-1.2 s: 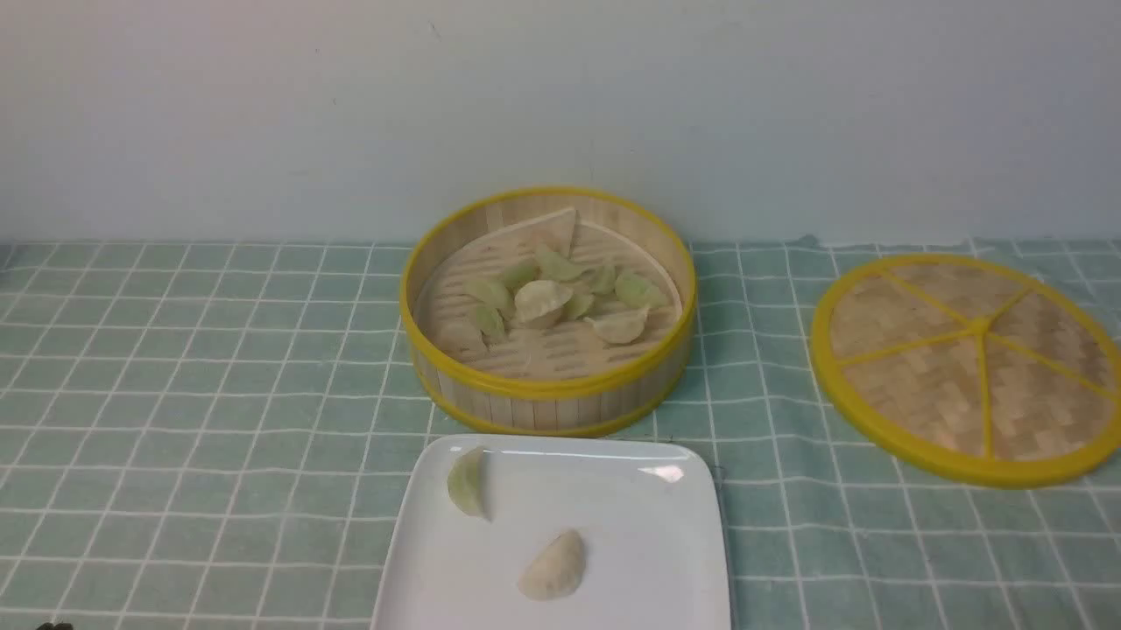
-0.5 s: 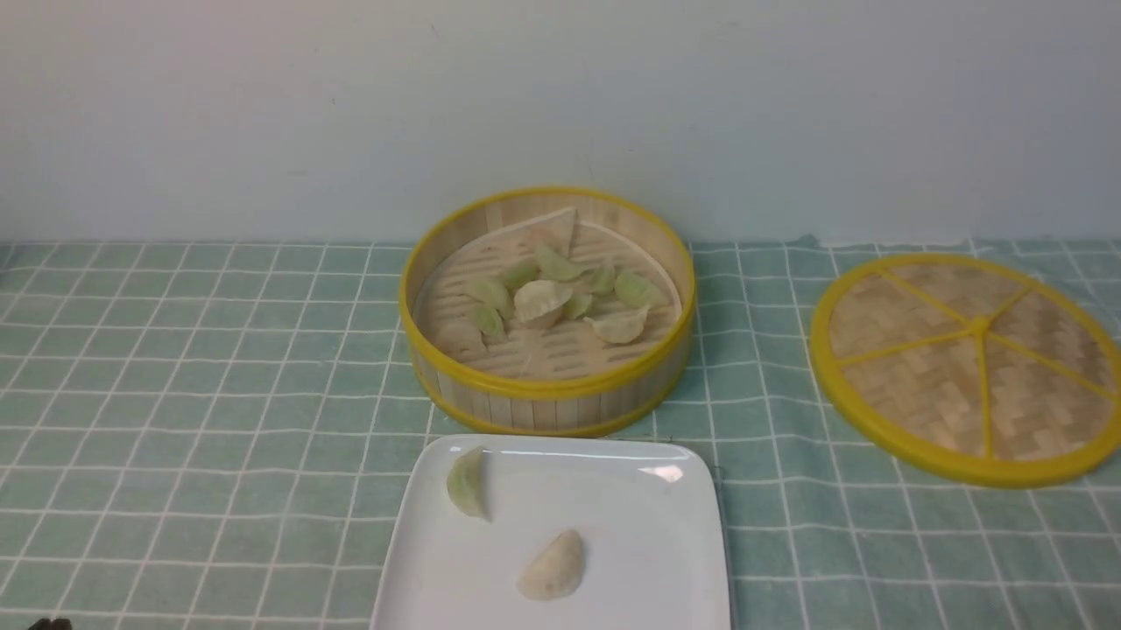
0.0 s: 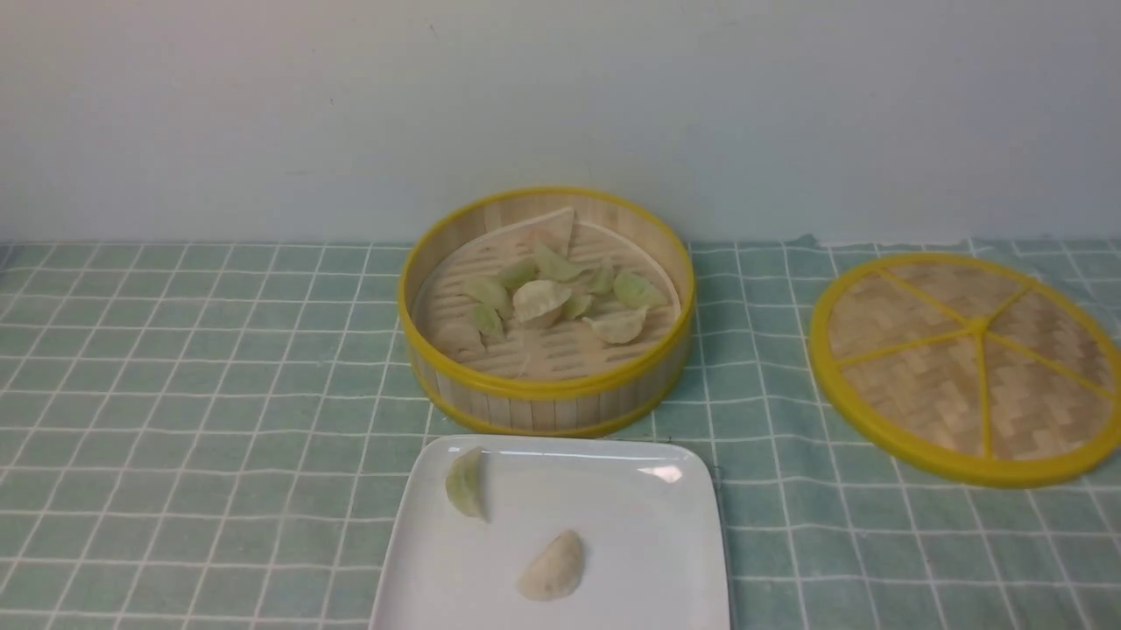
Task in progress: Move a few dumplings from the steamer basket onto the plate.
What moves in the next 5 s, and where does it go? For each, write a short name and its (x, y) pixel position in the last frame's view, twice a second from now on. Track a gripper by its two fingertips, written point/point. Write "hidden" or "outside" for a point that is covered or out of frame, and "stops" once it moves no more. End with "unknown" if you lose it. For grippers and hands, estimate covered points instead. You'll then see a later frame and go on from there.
white dumpling: (541, 299) (541, 299) (541, 299) (541, 299) hidden hidden hidden (490, 572) stops
robot's left gripper: outside (184, 355)/(184, 355) (463, 269)/(463, 269) (525, 262)/(556, 285) (538, 294)/(558, 310) (518, 231)/(541, 245) (479, 469)/(507, 485) (497, 493)/(545, 521) (454, 215)/(456, 216) (440, 287)/(479, 307) (443, 327)/(482, 350)

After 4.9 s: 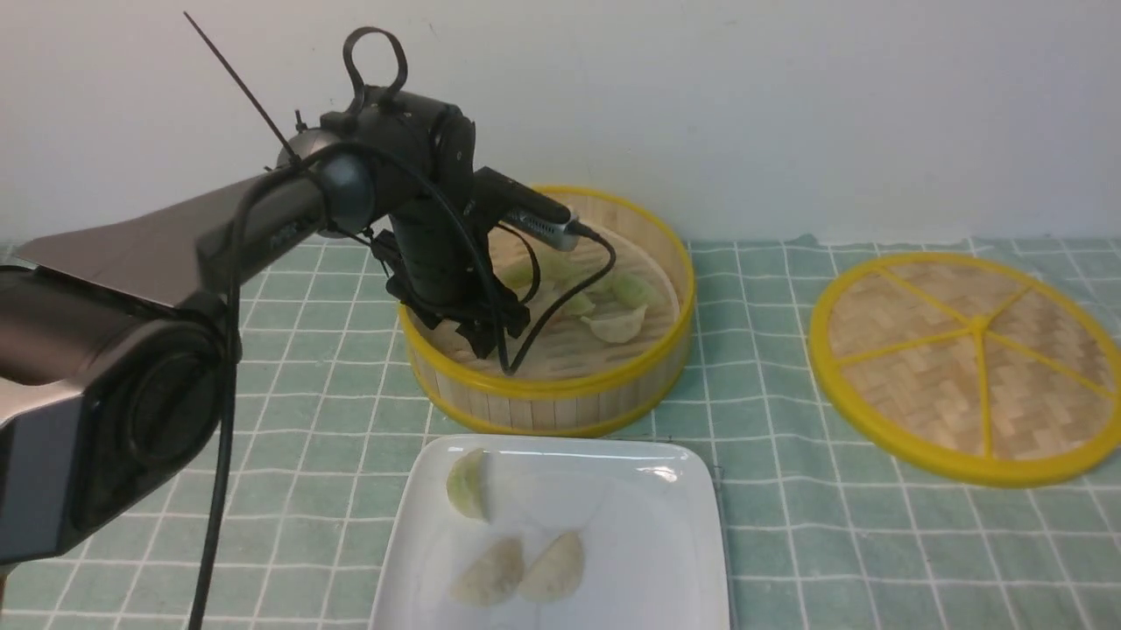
pale pink dumpling: (461, 336) (471, 300) (488, 299) (527, 438) (555, 487) stops
robot's left gripper: (442, 321)/(482, 346) (438, 314)/(474, 334) (488, 318)/(531, 334) (524, 489)/(564, 511) (561, 388)/(567, 391) (453, 164)/(453, 164) outside outside (36, 578)/(36, 578) outside outside

